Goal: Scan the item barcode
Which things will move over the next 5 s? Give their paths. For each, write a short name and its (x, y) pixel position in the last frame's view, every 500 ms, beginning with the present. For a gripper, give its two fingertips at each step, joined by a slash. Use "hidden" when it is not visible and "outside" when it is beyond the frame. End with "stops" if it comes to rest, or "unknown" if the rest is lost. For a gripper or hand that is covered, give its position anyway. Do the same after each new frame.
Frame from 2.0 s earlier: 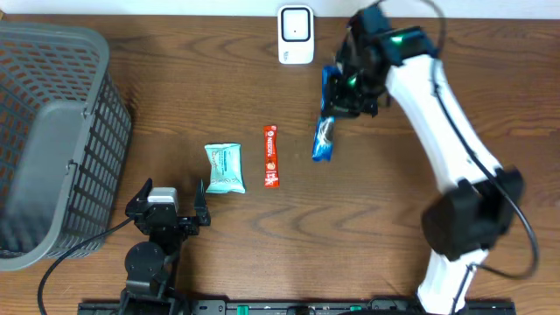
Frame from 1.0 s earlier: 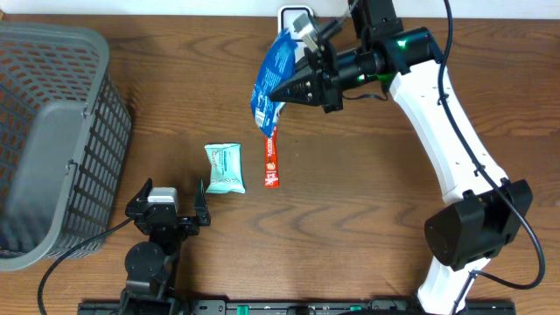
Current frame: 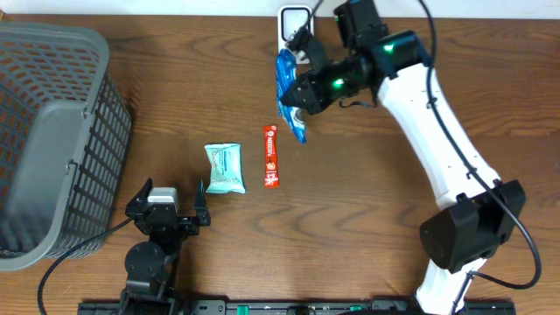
blue cookie packet: (290, 94) (285, 40) (290, 37) (294, 34) (316, 41) (424, 52) (521, 88) hidden hidden (553, 133) (553, 133)
robot's right gripper: (282, 96)/(282, 96) (284, 30)/(284, 30) (285, 5)/(285, 5) (288, 15)/(288, 15) (323, 28)/(323, 28) (446, 57)/(446, 57) (551, 83)/(551, 83) outside (476, 62)/(523, 74) (304, 112)/(340, 117) (255, 147)/(294, 142)

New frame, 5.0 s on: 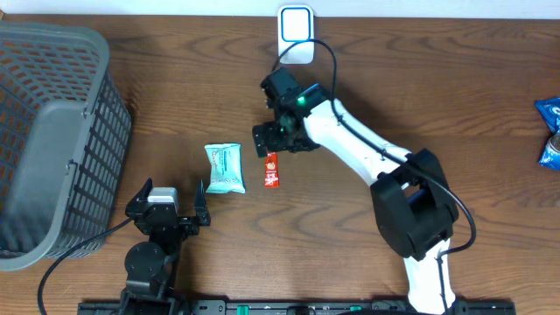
red coffee stick sachet: (271, 156) (271, 156) (278, 183) (275, 195) (256, 181) (245, 172) (247, 173) (262, 136) (278, 89) (295, 54) (312, 37)
robot's right gripper: (255, 147)/(294, 142) (256, 147)/(277, 143) (279, 170)/(279, 170) (273, 190)/(273, 190) (249, 178)/(249, 178) (236, 162)/(236, 162) (236, 163)/(236, 163) (269, 147)/(269, 147) (273, 78)/(273, 78) (309, 38)/(309, 38) (330, 30)/(330, 30)

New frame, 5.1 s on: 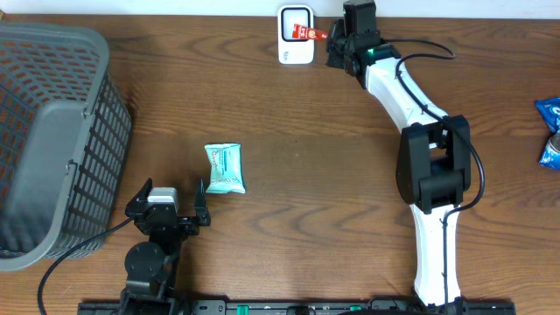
red coffee stick sachet: (316, 34) (312, 31) (317, 41) (323, 53) (329, 66) (336, 78) (350, 93) (364, 108) (369, 114) (370, 115) (382, 122)
robot's right gripper: (330, 31)/(330, 31) (323, 28)/(323, 28) (321, 36)/(321, 36) (360, 52)/(360, 55) (343, 46)/(351, 67) (342, 44)/(343, 49) (338, 73)/(338, 73) (366, 67)/(379, 82) (360, 84)/(388, 85) (360, 98)/(380, 96) (371, 109)/(371, 109)

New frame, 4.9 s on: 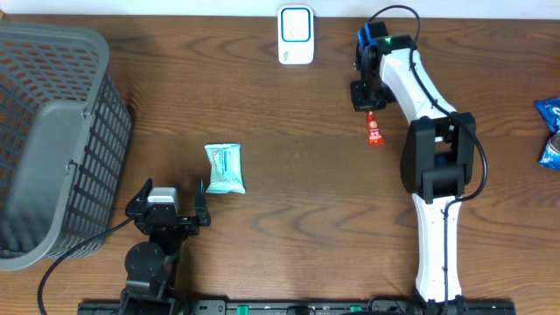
red coffee stick sachet: (372, 119) (420, 132) (518, 142) hidden hidden hidden (533, 152) stops
mint green wipes packet: (225, 168) (225, 168) (225, 168) (225, 168) (225, 168) (225, 168) (225, 168) (230, 170) (253, 176) (265, 172) (265, 159)
robot's right gripper: (369, 105)/(369, 105) (422, 120)/(422, 120) (532, 125)/(532, 125) (506, 122)/(545, 143) (366, 104)/(403, 123) (253, 127)/(290, 130) (203, 139)/(243, 135) (212, 160)/(243, 154) (250, 168)/(255, 167) (279, 180)/(282, 179) (258, 141)/(259, 142)

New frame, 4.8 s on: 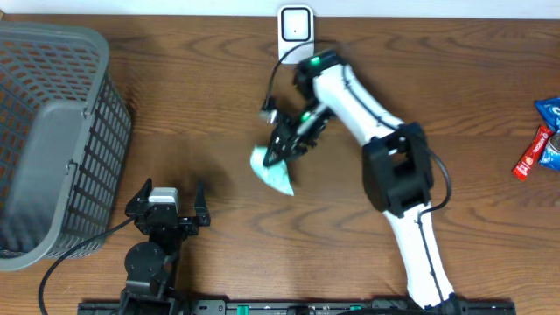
mint green wipes packet: (271, 170) (255, 142) (244, 146) (259, 153) (284, 98) (289, 40) (294, 20) (300, 10) hidden (420, 147) (422, 148)
robot's right gripper: (264, 166)/(265, 166) (249, 134)/(250, 137) (238, 142)/(239, 145) (255, 145)/(257, 146) (282, 90)/(284, 91) (291, 18)/(293, 18) (294, 8)/(296, 9) (301, 5)/(303, 5) (393, 15)/(393, 15) (555, 85)/(555, 85) (457, 103)/(497, 121)

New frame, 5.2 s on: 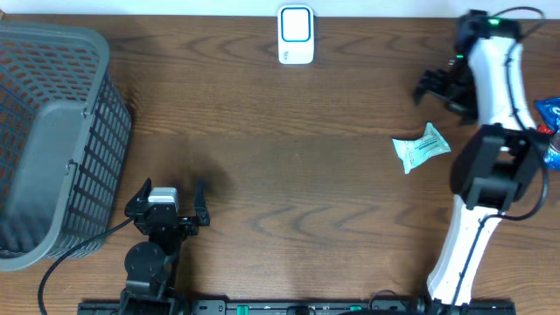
mint green wipes packet: (422, 148) (420, 151) (477, 136) (524, 142) stops
robot's right gripper: (420, 102)/(458, 122) (408, 142)/(422, 151) (474, 134)/(475, 134) (502, 129)/(544, 142) (548, 43)/outside outside outside (531, 193)/outside (443, 160)/(498, 162) (419, 171)/(465, 178) (417, 173)/(465, 180)

